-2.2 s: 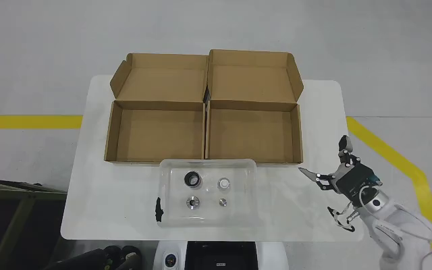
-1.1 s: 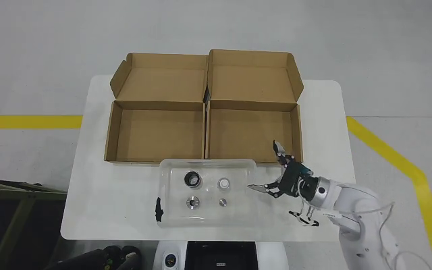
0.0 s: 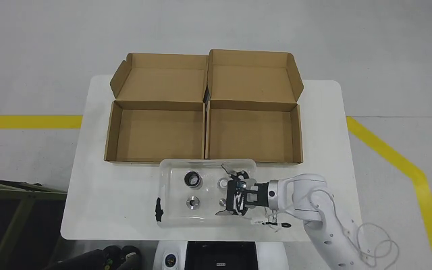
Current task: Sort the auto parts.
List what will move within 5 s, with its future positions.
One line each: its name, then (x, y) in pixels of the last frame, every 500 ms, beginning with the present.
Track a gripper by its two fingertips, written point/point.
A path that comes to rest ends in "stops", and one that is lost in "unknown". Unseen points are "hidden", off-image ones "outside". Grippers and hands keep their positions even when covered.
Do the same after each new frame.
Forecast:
small white-capped bottle: (223, 184) (223, 184) (223, 184) (221, 183) (215, 176) (209, 164) (216, 144) (222, 134) (223, 128) (225, 123) (223, 121)
robot's right gripper: (217, 217)/(222, 168) (220, 212)/(224, 165) (217, 199)/(220, 170) (216, 191)/(218, 177) (207, 189)/(208, 172) (203, 172)/(205, 153) (209, 153)/(212, 132) (216, 142)/(221, 121) (221, 130)/(227, 111) (219, 125)/(224, 111) (216, 125)/(221, 112)

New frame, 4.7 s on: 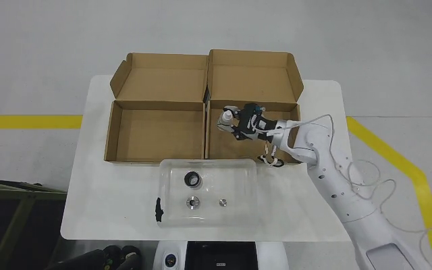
robot's right gripper: (218, 125)/(223, 111) (213, 125)/(218, 113) (212, 124)/(217, 112) (211, 133)/(225, 95) (211, 148)/(221, 100) (214, 184)/(220, 133) (223, 207)/(222, 158) (223, 216)/(220, 168) (224, 217)/(220, 172) (224, 216)/(219, 181) (223, 213)/(219, 189)

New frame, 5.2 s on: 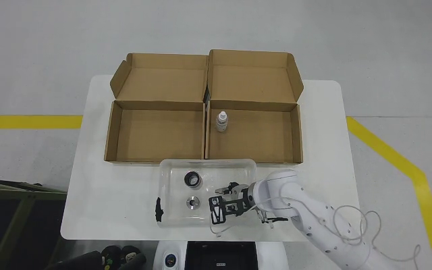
small metal fitting: hidden hidden hidden (201, 185) (208, 171) (219, 149) (229, 137) (237, 128) hidden hidden hidden
robot's right gripper: (223, 211)/(219, 190) (220, 204)/(219, 198) (214, 200)/(212, 194) (201, 194)/(201, 186) (198, 172)/(199, 164) (215, 152)/(217, 144) (226, 139)/(228, 132) (231, 130)/(232, 124) (232, 132)/(233, 126) (234, 135)/(234, 130) (232, 140)/(234, 125)

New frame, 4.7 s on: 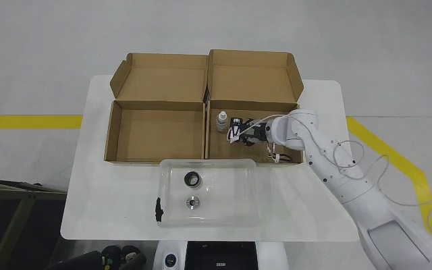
black cylindrical sleeve: (193, 180) (193, 180) (193, 180) (193, 180) (193, 180) (193, 180) (193, 180) (192, 180) (188, 181) (184, 180) (180, 174)
robot's right gripper: (233, 135)/(234, 130) (232, 138)/(235, 120) (232, 140)/(234, 119) (210, 172)/(210, 149) (193, 191)/(190, 167) (191, 198)/(187, 167) (191, 194)/(188, 166) (190, 193)/(187, 170) (187, 194)/(185, 174) (183, 193)/(180, 173) (178, 186)/(177, 164)

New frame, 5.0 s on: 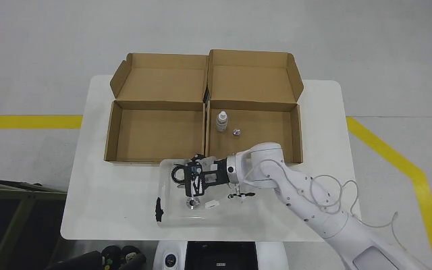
black cylindrical sleeve: (180, 174) (180, 160) (180, 147) (180, 133) (182, 126) (182, 122) hidden hidden hidden (185, 121) (185, 121)
robot's right gripper: (178, 186)/(177, 164) (179, 167)/(180, 144) (177, 158)/(178, 134) (176, 145)/(179, 123) (177, 137)/(179, 117) (177, 130)/(180, 112) (178, 129)/(181, 111) (177, 130)/(179, 110) (170, 137)/(172, 113) (173, 166)/(172, 131) (184, 193)/(183, 151)

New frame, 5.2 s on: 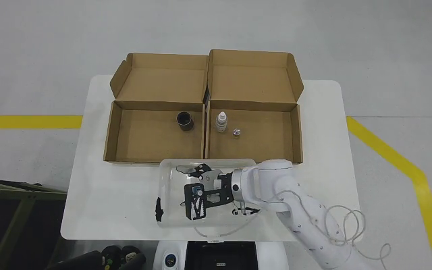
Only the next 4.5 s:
silver flanged bushing: hidden hidden hidden hidden hidden hidden (187, 193) (185, 185) (187, 173) (187, 166)
robot's right gripper: (183, 207)/(180, 167) (187, 213)/(184, 175) (191, 215)/(188, 179) (192, 215)/(189, 183) (191, 216)/(187, 190) (188, 208)/(186, 196) (183, 200)/(181, 187) (180, 193)/(179, 179) (181, 181)/(182, 166) (179, 175)/(180, 159)

